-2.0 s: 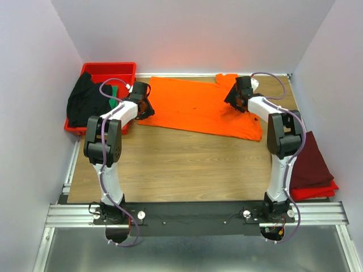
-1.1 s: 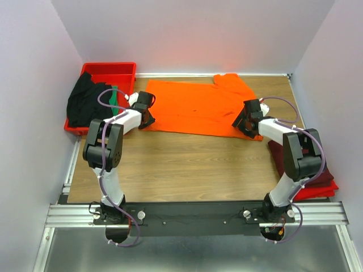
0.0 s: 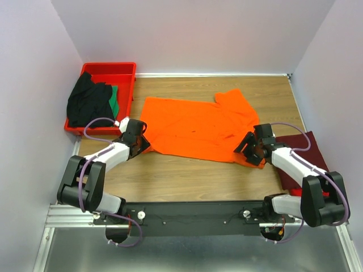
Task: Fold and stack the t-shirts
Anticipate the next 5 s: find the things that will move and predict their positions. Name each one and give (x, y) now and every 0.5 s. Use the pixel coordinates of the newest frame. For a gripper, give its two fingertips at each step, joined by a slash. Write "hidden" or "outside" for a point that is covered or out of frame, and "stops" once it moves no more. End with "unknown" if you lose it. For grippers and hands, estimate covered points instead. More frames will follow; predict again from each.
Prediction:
robot's left gripper: (143, 148)/(148, 145) (141, 149)/(147, 146) (144, 112)/(150, 109) (143, 95)/(148, 92) (141, 100)/(146, 98) (145, 101)/(148, 100) (146, 101)/(147, 100) (147, 100)/(147, 100) (146, 100)/(146, 100) (146, 99)/(146, 99) (146, 96)/(146, 96)
robot's right gripper: (236, 151)/(247, 160) (241, 147)/(254, 157) (241, 109)/(255, 119) (234, 91)/(248, 98) (234, 91)/(248, 97) (234, 92)/(248, 97) (234, 91)/(248, 96) (235, 90)/(245, 93) (234, 91)/(236, 92) (238, 92)/(238, 92) (248, 78)/(248, 78)

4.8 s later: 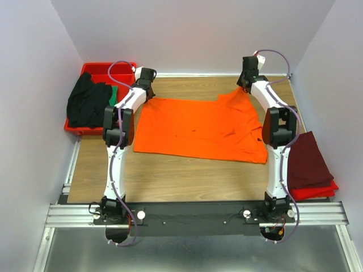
robot's left gripper: (145, 97)/(145, 97) (145, 96)/(145, 96) (143, 92)/(143, 92) (142, 101)/(142, 101) (143, 108)/(143, 108) (142, 112)/(142, 112) (139, 121)/(144, 117) (140, 113)/(145, 109) (148, 117)/(152, 114) (153, 111)/(158, 109) (156, 112)/(161, 110)
robot's right gripper: (244, 82)/(244, 82) (249, 88)/(249, 88) (255, 98)/(255, 98) (256, 114)/(256, 114) (254, 126)/(254, 126) (254, 132)/(254, 132) (254, 136)/(254, 136) (252, 133)/(258, 136) (246, 126)/(252, 129) (229, 120)/(239, 124) (226, 122)/(233, 125)

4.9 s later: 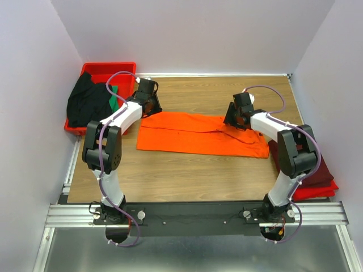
robot's left gripper: (156, 112)/(160, 110) (157, 112)/(162, 111) (159, 112)/(162, 111) (159, 113)/(163, 111) (161, 115)/(165, 114) (160, 131)/(164, 130) (163, 142)/(166, 141) (173, 144)/(177, 143) (169, 132)/(173, 130) (164, 139)/(168, 138) (163, 138)/(167, 137)
robot's right gripper: (225, 121)/(236, 125) (229, 128)/(230, 128) (228, 135)/(228, 135) (223, 133)/(229, 135) (231, 134)/(236, 136) (237, 130)/(242, 133) (227, 111)/(231, 113) (221, 102)/(228, 103) (221, 78)/(229, 78) (220, 83)/(227, 84) (223, 83)/(226, 83)

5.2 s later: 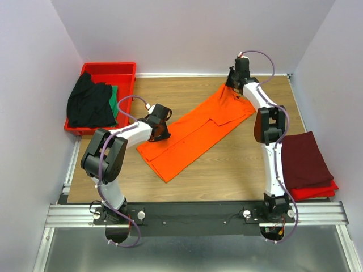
robot's right gripper: (227, 82)/(227, 82) (230, 86)/(230, 86) (228, 86)/(235, 89) (230, 88)/(237, 91) (230, 90)/(236, 92) (232, 93)/(232, 93) (237, 95)/(237, 95) (232, 90)/(238, 93) (231, 95)/(233, 96) (237, 95)/(237, 95) (239, 97)/(239, 97)

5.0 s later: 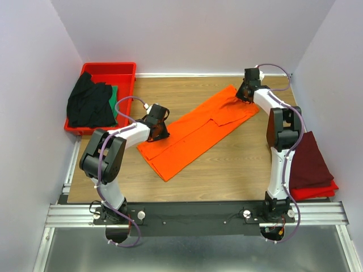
orange t-shirt: (198, 133) (198, 133) (198, 133) (198, 133) (198, 133) (207, 125) (217, 125) stops
robot's left gripper: (163, 137)/(167, 136) (163, 137)/(167, 136) (163, 137)/(168, 136) (162, 133)/(169, 132) (170, 146)/(176, 146) (193, 145)/(198, 146) (214, 146)/(220, 146) (210, 151)/(217, 152) (179, 144)/(185, 144) (175, 157)/(182, 158) (176, 161)/(184, 162)
robot's right gripper: (239, 96)/(239, 96) (236, 97)/(237, 98) (232, 93)/(241, 97) (236, 88)/(246, 93) (230, 106)/(239, 111) (223, 87)/(233, 91) (218, 82)/(230, 86) (220, 74)/(235, 78) (227, 113)/(239, 118) (225, 153)/(237, 158) (229, 167)/(239, 173)

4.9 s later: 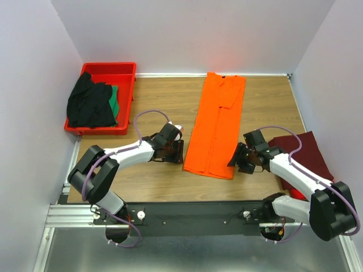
orange t-shirt: (216, 127) (216, 127) (216, 128) (216, 130) (217, 122) (218, 116) (218, 112) stops
robot's left gripper: (175, 161)/(183, 162) (180, 160)/(188, 161) (186, 168)/(188, 168) (187, 173)/(187, 173) (194, 155)/(194, 155) (196, 129)/(196, 129) (200, 115)/(200, 115) (197, 109)/(197, 109) (199, 105)/(200, 105) (190, 104)/(196, 104) (195, 126)/(195, 126)
robot's right gripper: (228, 165)/(239, 170) (229, 172)/(237, 176) (228, 175)/(234, 178) (231, 179)/(231, 179) (230, 156)/(230, 156) (231, 133)/(231, 133) (238, 121)/(238, 121) (237, 116)/(237, 116) (237, 115)/(240, 117) (233, 109)/(241, 114) (224, 117)/(232, 121)

